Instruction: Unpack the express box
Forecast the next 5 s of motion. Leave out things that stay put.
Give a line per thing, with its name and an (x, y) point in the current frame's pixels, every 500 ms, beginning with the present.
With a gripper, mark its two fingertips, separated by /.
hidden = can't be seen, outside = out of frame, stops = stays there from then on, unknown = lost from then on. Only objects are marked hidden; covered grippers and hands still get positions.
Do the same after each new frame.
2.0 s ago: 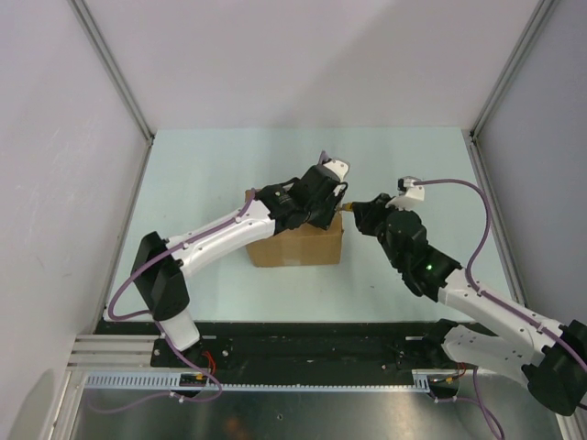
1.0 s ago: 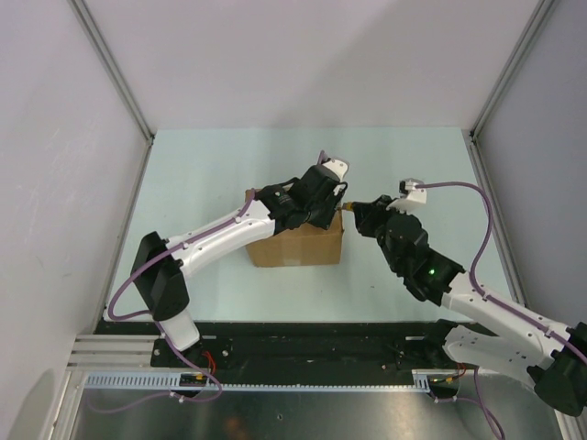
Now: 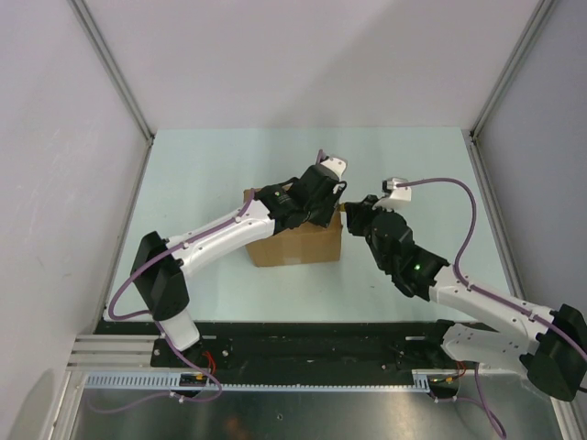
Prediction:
brown cardboard box: (293, 225) (294, 225) (298, 223) (301, 221) (302, 220) (302, 220) (301, 220) (294, 214) (290, 213) stops
yellow utility knife: (348, 208) (349, 211) (354, 219) (360, 223) (369, 207) (367, 190) (353, 186) (338, 212) (331, 213) (311, 218) (275, 229)
robot's left gripper: (317, 209)/(330, 215) (317, 208)/(329, 214) (319, 213)/(332, 218) (319, 210)/(332, 215) (314, 198)/(333, 204) (259, 227)/(271, 228) (247, 233)/(262, 230) (247, 210)/(260, 205) (246, 188)/(263, 182) (239, 192)/(261, 188) (250, 215)/(267, 211)
robot's right gripper: (349, 204)/(352, 204) (347, 202)/(350, 202) (355, 218)/(358, 218) (361, 224)/(363, 224) (373, 203)/(376, 204) (374, 185)/(376, 186) (349, 183)/(351, 183) (336, 208)/(338, 208) (325, 225)/(328, 224) (308, 205)/(310, 203) (266, 232)/(267, 230)

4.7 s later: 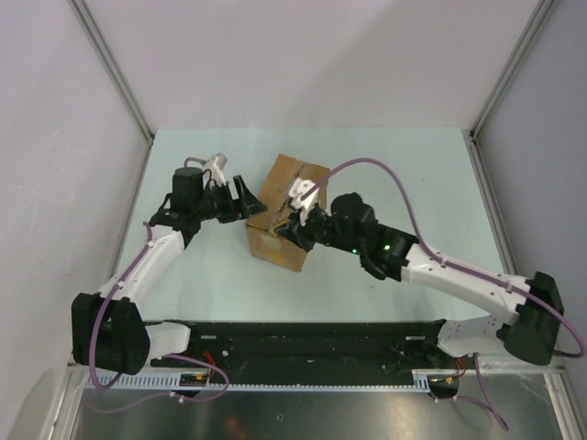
brown cardboard box: (288, 213) (288, 213) (288, 213) (288, 213) (288, 213) (288, 213) (288, 213) (291, 212) (300, 212) (311, 214) (304, 216)
yellow utility knife: (283, 228) (267, 229) (262, 226) (265, 226) (273, 228) (283, 221) (312, 192) (352, 178) (368, 182) (370, 181) (358, 189)
robot's left gripper: (248, 211)/(266, 207) (250, 217)/(267, 213) (250, 218)/(266, 214) (249, 220)/(265, 216) (247, 220)/(265, 216) (247, 218)/(265, 215) (237, 181)/(260, 178) (268, 168)/(287, 163) (307, 173)/(315, 174) (302, 174)/(312, 177) (220, 159)/(246, 155)
robot's right gripper: (277, 226)/(278, 224) (260, 226)/(261, 223) (259, 225)/(260, 222) (261, 223)/(262, 220) (270, 225)/(271, 223) (279, 222)/(280, 219) (310, 177)/(312, 175) (358, 167)/(361, 167) (372, 179)/(375, 179) (372, 176)/(374, 176) (358, 184)/(360, 184)

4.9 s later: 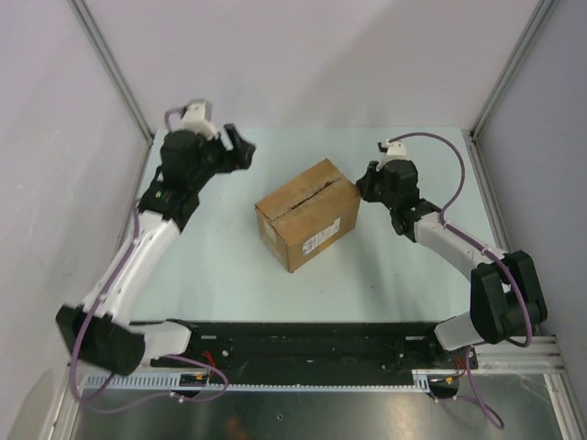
brown cardboard box: (307, 214) (283, 231) (278, 235) stops
yellow utility knife: (360, 186) (338, 214) (352, 200) (344, 195) (334, 192) stops
robot's left gripper: (228, 148)/(254, 145) (212, 191)/(237, 185) (277, 169)/(300, 173) (294, 175)/(310, 180) (294, 181)/(311, 189) (299, 183)/(310, 188) stops
robot's right gripper: (359, 183)/(362, 183) (335, 212)/(337, 211) (356, 196)/(359, 196) (345, 192)/(347, 192) (336, 187)/(338, 187) (337, 186)/(339, 186) (333, 184)/(335, 184) (333, 182)/(335, 182) (335, 180)/(337, 181) (332, 184)/(333, 184) (334, 188)/(335, 189)

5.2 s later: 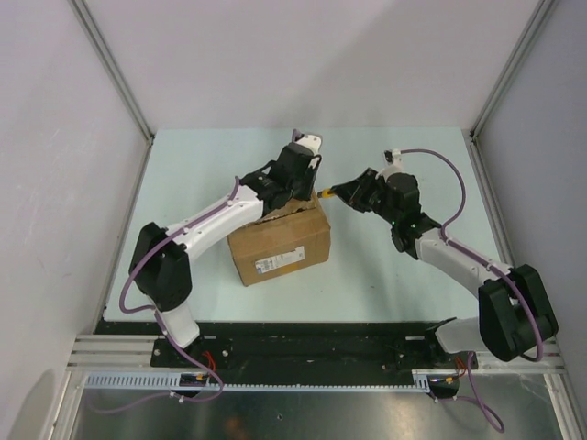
brown cardboard box: (278, 235) (278, 235) (279, 235) (279, 236) (279, 236) (279, 236) (279, 236) (279, 236) (274, 230) (270, 223) (268, 217)
yellow utility knife: (332, 192) (334, 197) (337, 203) (340, 209) (346, 213) (348, 207) (337, 194) (324, 181) (319, 185) (315, 199) (320, 203)
robot's left gripper: (300, 186)/(308, 189) (301, 188)/(308, 189) (304, 190)/(311, 191) (308, 192)/(314, 193) (307, 188)/(314, 189) (295, 187)/(315, 192) (289, 204)/(297, 207) (265, 268)/(265, 269) (230, 250)/(231, 250) (225, 228)/(227, 228) (233, 193)/(238, 192)
robot's right gripper: (333, 190)/(335, 190) (335, 196)/(337, 197) (338, 200)/(339, 200) (342, 205)/(344, 206) (347, 213)/(348, 213) (353, 202)/(354, 202) (339, 191)/(341, 192) (324, 173)/(325, 173) (315, 182)/(316, 182) (311, 196)/(313, 196) (307, 209)/(309, 209)

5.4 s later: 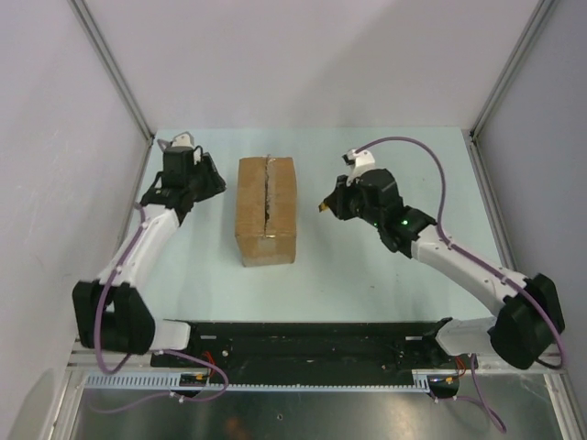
yellow utility knife: (327, 204) (297, 215) (263, 236) (262, 238) (262, 238) (261, 239) (262, 241) stops
robot's left gripper: (208, 188)/(224, 182) (228, 215)/(242, 212) (233, 232)/(248, 229) stops
robot's right gripper: (327, 200)/(329, 199) (285, 219)/(286, 216) (256, 237)/(256, 233) (253, 239)/(253, 236) (258, 243)/(258, 240) (255, 241)/(255, 238) (256, 244)/(256, 241) stops

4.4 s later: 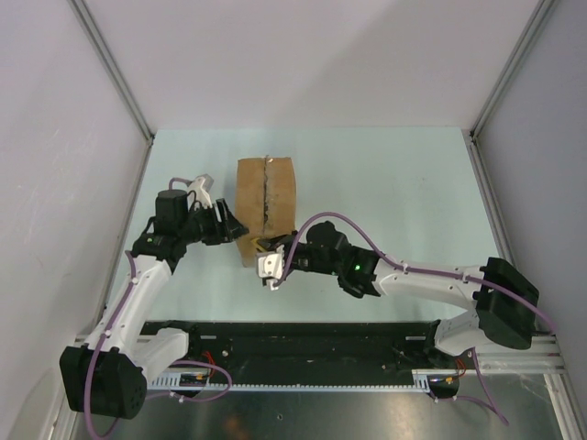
brown cardboard box: (266, 211) (266, 211) (266, 211) (266, 211) (266, 211) (269, 209) (274, 205) (270, 200) (258, 192) (256, 185) (258, 183)
yellow utility knife: (262, 244) (262, 244) (262, 246) (262, 247) (263, 246) (269, 245) (279, 241) (270, 234) (243, 226) (232, 218) (235, 215)
robot's left gripper: (234, 231)/(247, 229) (234, 231)/(248, 229) (234, 231)/(248, 229) (234, 231)/(248, 229) (236, 230)/(247, 229) (239, 229)/(247, 228) (245, 227)/(251, 227) (219, 220)/(236, 220) (209, 223)/(228, 214) (210, 214)/(223, 198) (215, 204)/(219, 198)
robot's right gripper: (257, 245)/(257, 242) (257, 245)/(257, 242) (256, 246)/(256, 243) (257, 246)/(257, 243) (260, 245)/(260, 243) (267, 244)/(266, 242) (279, 241)/(278, 239) (272, 236)/(271, 234) (239, 226)/(239, 224) (229, 216)/(229, 214) (228, 214)/(228, 212)

